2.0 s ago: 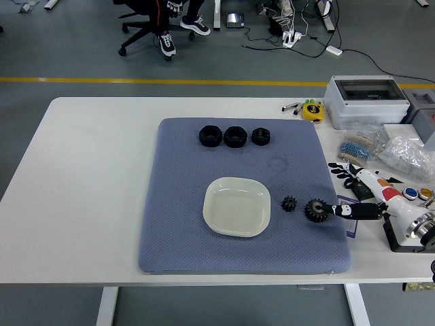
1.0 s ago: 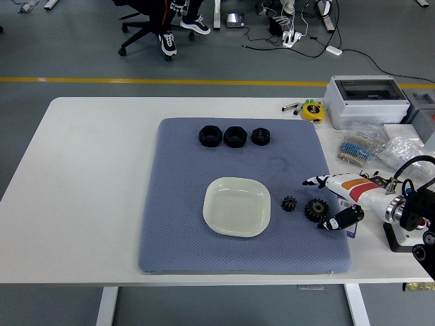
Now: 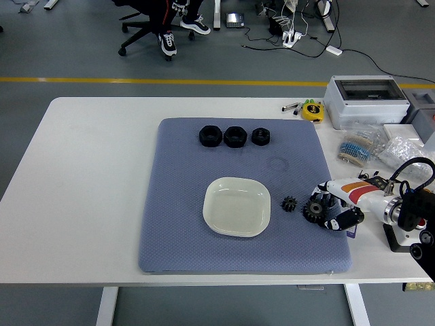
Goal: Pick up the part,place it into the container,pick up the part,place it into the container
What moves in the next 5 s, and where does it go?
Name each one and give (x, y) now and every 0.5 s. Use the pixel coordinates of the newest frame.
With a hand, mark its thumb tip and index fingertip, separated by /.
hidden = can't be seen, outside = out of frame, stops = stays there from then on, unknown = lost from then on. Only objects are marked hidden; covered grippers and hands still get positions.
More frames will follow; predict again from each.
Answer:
large black gear: (315, 211) (315, 211) (313, 202) (295, 183) (276, 173) (254, 185) (229, 209) (233, 218) stops
small black gear: (289, 204) (289, 204) (288, 203) (280, 201) (266, 198) (266, 198) hidden hidden (266, 198) stops
white plastic tray: (237, 207) (237, 207) (236, 207) (232, 207) (224, 206) stops
five-fingered robot hand: (324, 224)/(312, 198) (323, 224)/(312, 198) (319, 215)/(311, 189) (299, 197)/(291, 171) (280, 187)/(271, 161) (261, 198)/(249, 172) (235, 218)/(219, 188) (244, 214)/(222, 166) (261, 201)/(249, 163) (270, 204)/(264, 186) (271, 207)/(266, 191)

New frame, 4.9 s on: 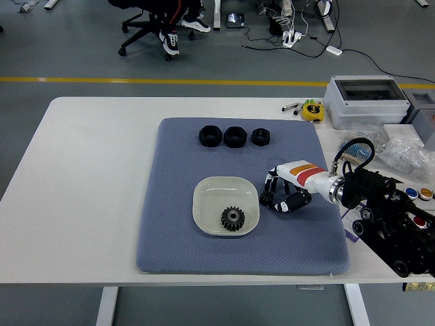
small black gear: (266, 199) (264, 201) (271, 193) (275, 181) (251, 183) (243, 196) stops
five-fingered robot hand: (271, 206)/(266, 191) (268, 209)/(265, 194) (273, 200)/(272, 186) (276, 188)/(277, 174) (251, 190)/(252, 176) (240, 202)/(231, 160) (243, 195)/(242, 143) (263, 157)/(273, 122) (334, 145)/(330, 124) (364, 154)/(356, 141) (382, 160)/(369, 141)

